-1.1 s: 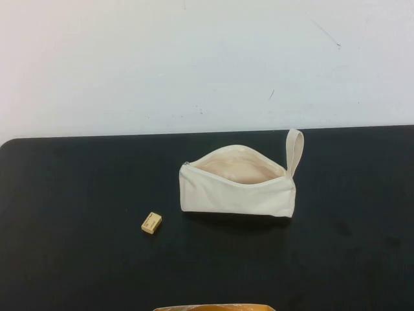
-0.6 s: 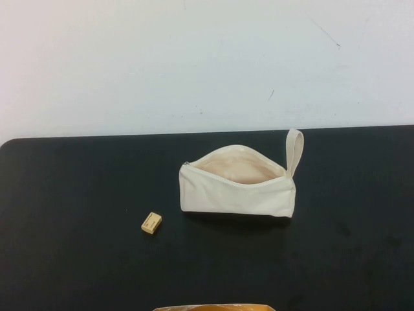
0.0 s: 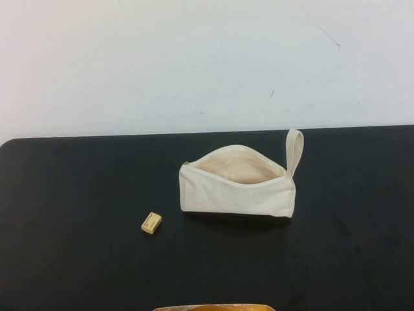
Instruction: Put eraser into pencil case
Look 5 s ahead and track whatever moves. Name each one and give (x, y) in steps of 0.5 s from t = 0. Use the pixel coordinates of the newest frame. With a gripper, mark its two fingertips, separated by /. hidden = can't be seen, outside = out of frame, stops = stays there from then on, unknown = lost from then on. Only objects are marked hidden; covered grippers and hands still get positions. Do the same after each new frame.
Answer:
small yellow eraser: (151, 223) (151, 223) (151, 223) (151, 223) (151, 223) (152, 223) (158, 215) (179, 178) hidden hidden hidden
robot's left gripper: outside (23, 282)/(23, 282) (16, 165)/(16, 165) (119, 193)/(140, 202) (144, 207)/(167, 217) (150, 217)/(171, 226) (156, 224)/(166, 228) (201, 152)/(212, 156) (234, 145)/(255, 151) (239, 133)/(243, 134) (187, 179)/(188, 180)

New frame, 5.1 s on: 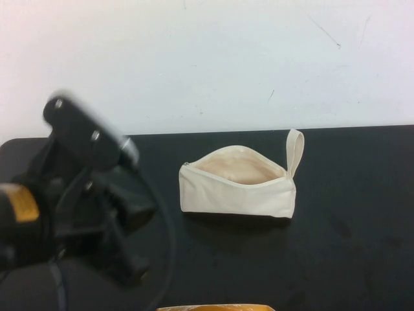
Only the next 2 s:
robot's left gripper: (170, 205)/(171, 205) (96, 236)/(96, 236) outside outside unknown

